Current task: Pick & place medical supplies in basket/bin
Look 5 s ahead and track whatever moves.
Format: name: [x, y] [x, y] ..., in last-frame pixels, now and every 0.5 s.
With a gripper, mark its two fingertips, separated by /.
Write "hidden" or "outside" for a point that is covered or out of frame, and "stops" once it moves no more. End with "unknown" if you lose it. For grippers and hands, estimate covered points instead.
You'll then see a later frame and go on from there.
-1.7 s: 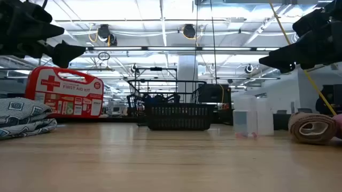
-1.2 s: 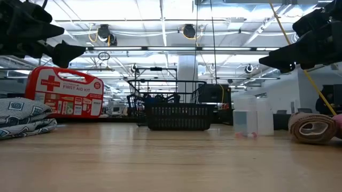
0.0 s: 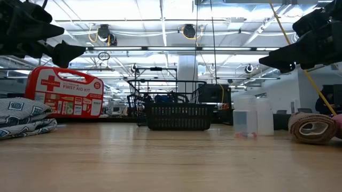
robot's right gripper: [269, 67]/[262, 71] [270, 67]/[262, 71] [270, 67]/[262, 71] [264, 72]/[260, 75] stops

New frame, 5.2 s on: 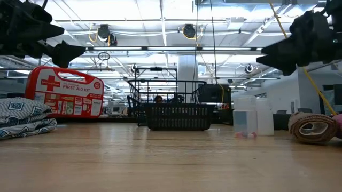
dark bandage roll: [281, 122] [281, 122] [281, 122] [281, 122] [281, 120] [281, 119] [260, 102] [238, 84] [235, 80] [232, 80] [227, 100]
robot's right gripper: [262, 61]/[259, 68] [258, 44]/[257, 54] [256, 82]/[260, 84] [274, 121]/[275, 118] [286, 134]/[285, 131] [276, 132]/[275, 129] [250, 115]/[250, 113] [228, 82]/[233, 83] [227, 77]/[233, 80] [229, 86]/[235, 87] [226, 105]/[232, 106]

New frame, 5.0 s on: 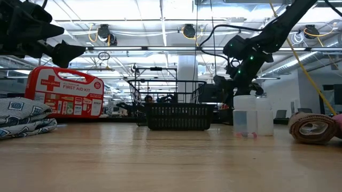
dark bandage roll: [227, 100] [227, 103] [225, 105] [226, 108] hidden hidden hidden hidden hidden hidden hidden
robot's right gripper: [226, 105]/[232, 106] [226, 109]/[233, 110] [223, 107]/[232, 108] [222, 106]/[233, 107] [222, 103]/[233, 103] [227, 103]/[236, 103] [233, 108]/[240, 106] [239, 115]/[244, 109] [243, 105]/[249, 99] [227, 86]/[233, 86] [230, 18]/[227, 30]

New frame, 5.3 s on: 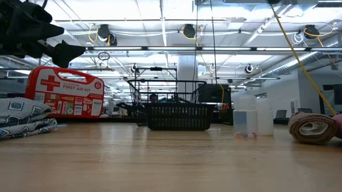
pink bandage roll: [339, 126] [339, 126] [339, 126] [333, 129] [327, 132] [323, 133] [323, 133] [328, 111] [333, 83] [291, 69] [237, 58]
robot's right gripper: outside outside outside/[334, 103] outside outside outside outside/[303, 49] outside outside [307, 17]/[298, 28] [226, 53]/[228, 56]

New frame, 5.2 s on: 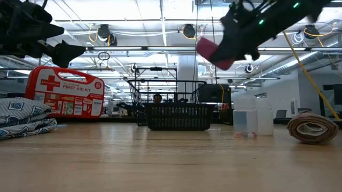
pink bandage roll: [215, 54] [221, 43] [226, 23] [227, 51] [235, 85] [229, 98] [228, 100] [228, 101] [228, 101] hidden hidden
red first aid kit: [65, 93] [66, 93] [71, 98] [82, 110] stops
robot's right gripper: [210, 63]/[214, 65] [214, 46]/[218, 47] [229, 25]/[233, 24] [224, 59]/[229, 59] [232, 91]/[236, 93] [227, 105]/[232, 107] [228, 107]/[233, 109] [227, 106]/[232, 107] [227, 105]/[235, 107] [226, 105]/[236, 107] [223, 100]/[232, 102]

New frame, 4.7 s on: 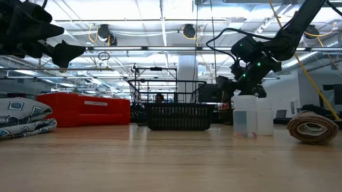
tan bandage roll: [313, 128] [313, 128] [313, 128] [313, 128] [313, 128] [313, 128] [313, 128] [320, 127] [334, 128] [338, 132] hidden
robot's right gripper: [225, 103]/[234, 105] [219, 95]/[227, 98] [200, 60]/[201, 68] [199, 37]/[196, 50] outside/[205, 17] outside outside [315, 115]/[284, 106] outside outside/[323, 112] outside

